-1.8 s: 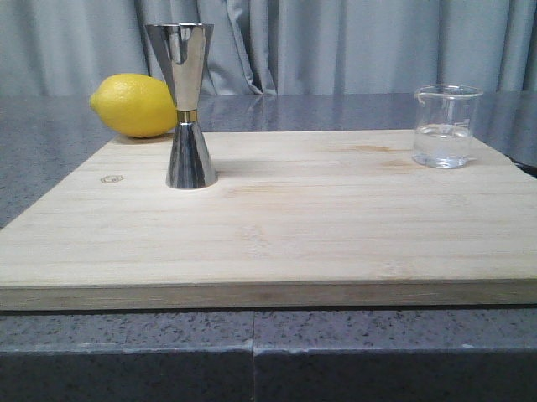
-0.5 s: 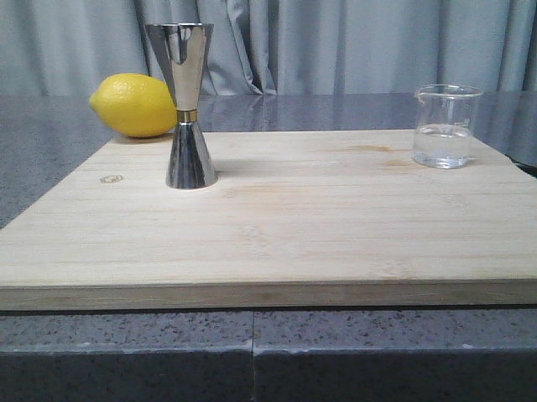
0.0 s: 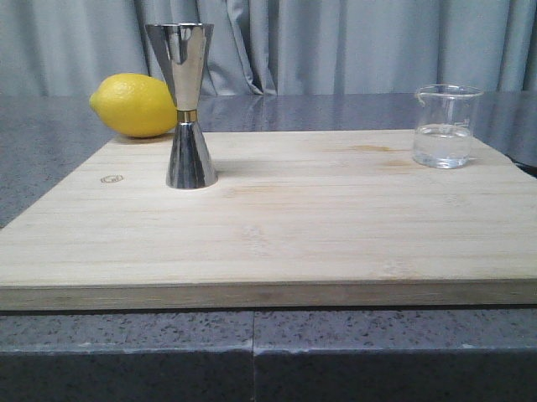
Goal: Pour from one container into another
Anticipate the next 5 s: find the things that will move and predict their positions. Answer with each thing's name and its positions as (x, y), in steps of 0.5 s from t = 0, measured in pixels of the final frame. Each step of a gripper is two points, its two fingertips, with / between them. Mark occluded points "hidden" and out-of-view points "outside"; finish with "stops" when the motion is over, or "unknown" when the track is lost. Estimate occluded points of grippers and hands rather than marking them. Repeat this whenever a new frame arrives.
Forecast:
robot's left gripper: outside outside outside outside outside outside (50, 16)/(111, 26) (61, 91)/(119, 100) (89, 78)/(144, 83) (110, 107)/(155, 108) (158, 120)/(191, 123)

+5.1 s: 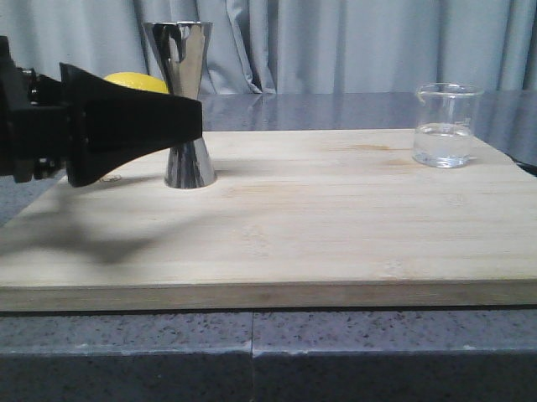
steel jigger: (186, 106) (186, 106) (186, 106) (186, 106) (186, 106) (186, 103) (194, 94) (204, 83) (218, 66) (229, 51) (232, 45)
robot's left gripper: (162, 108)/(196, 111) (182, 95)/(217, 100) (205, 122)/(239, 127) (211, 120)/(238, 123) (214, 123)/(231, 125) (217, 122)/(227, 123) (219, 120)/(228, 121) (235, 109)/(242, 110) (252, 83)/(259, 82) (266, 60)/(272, 58) (268, 61)/(274, 59)
robot's right gripper: outside outside outside outside outside outside outside outside outside (505, 94)/outside (485, 86)/outside

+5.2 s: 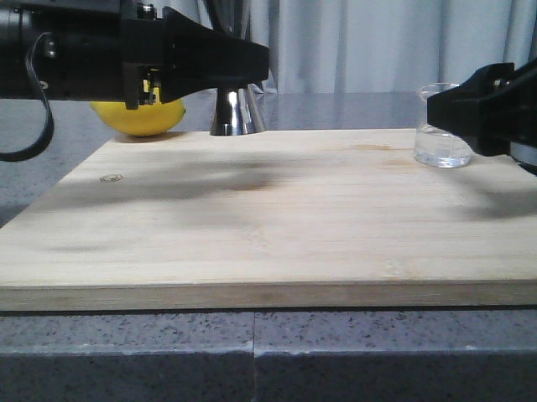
steel jigger: (232, 45) (233, 47) (233, 48) (234, 50) (234, 52) (234, 52) (235, 57) (236, 64) (238, 68) (240, 71) (242, 76)
small glass beaker: (446, 126) (446, 126) (446, 126) (446, 126) (446, 126) (446, 126) (435, 89) (418, 27) hidden hidden hidden
robot's left gripper: (268, 61)/(274, 59) (268, 63)/(274, 61) (268, 64)/(275, 62) (269, 67)/(275, 65) (269, 67)/(275, 65) (269, 67)/(275, 65) (271, 74)/(276, 72) (272, 81)/(277, 81) (277, 81)/(281, 80) (277, 88)/(281, 87) (278, 95)/(281, 95)
robot's right gripper: (479, 68)/(532, 64) (462, 87)/(514, 82) (453, 98)/(504, 92) (439, 97)/(489, 92) (440, 102)/(483, 97) (444, 98)/(481, 94) (441, 82)/(478, 78) outside outside outside outside

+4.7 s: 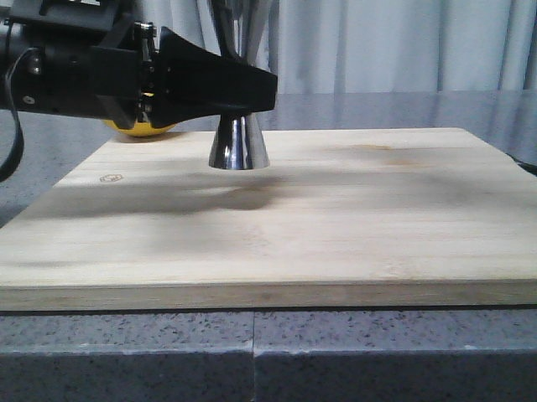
steel jigger: (240, 73) (243, 77) (246, 82) (248, 84) stops
robot's left gripper: (277, 89)/(281, 90) (279, 98)/(282, 99) (286, 101)/(289, 102) stops

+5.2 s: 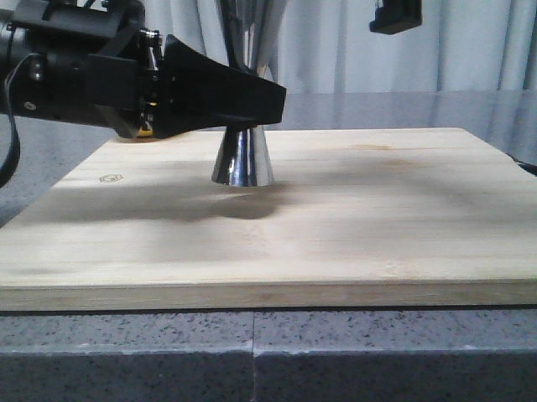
small glass beaker: hidden hidden hidden hidden hidden hidden (394, 0) (403, 30) (405, 70) (403, 95) (401, 107)
robot's right gripper: outside outside outside outside outside outside outside (413, 6)/outside (412, 54)/(446, 46) (409, 63)/(442, 56) (404, 83)/(437, 76)

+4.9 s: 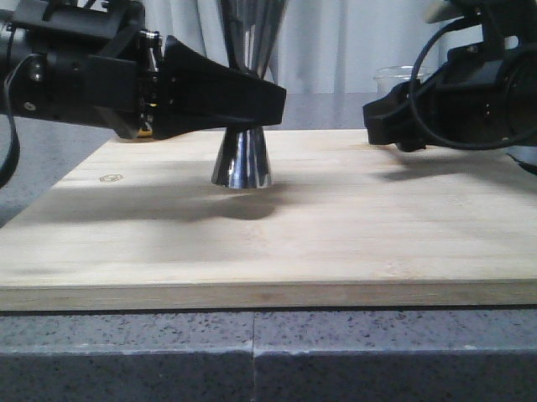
steel jigger: (248, 88) (248, 88) (248, 88) (248, 88) (248, 88) (241, 84) (224, 75) (208, 66) (209, 74) (209, 81) (212, 92)
robot's left gripper: (286, 102)/(289, 103) (286, 102)/(289, 103) (286, 102)/(289, 103) (286, 102)/(289, 103) (286, 102)/(289, 103) (274, 94)/(277, 95) (245, 58)/(250, 57) (242, 80)/(246, 81) (242, 92)/(247, 93) (242, 91)/(246, 92) (244, 107)/(248, 108)
robot's right gripper: (406, 79)/(439, 72) (400, 89)/(433, 82) (399, 89)/(433, 82) (396, 85)/(442, 76) (418, 17)/(469, 8) outside outside stops

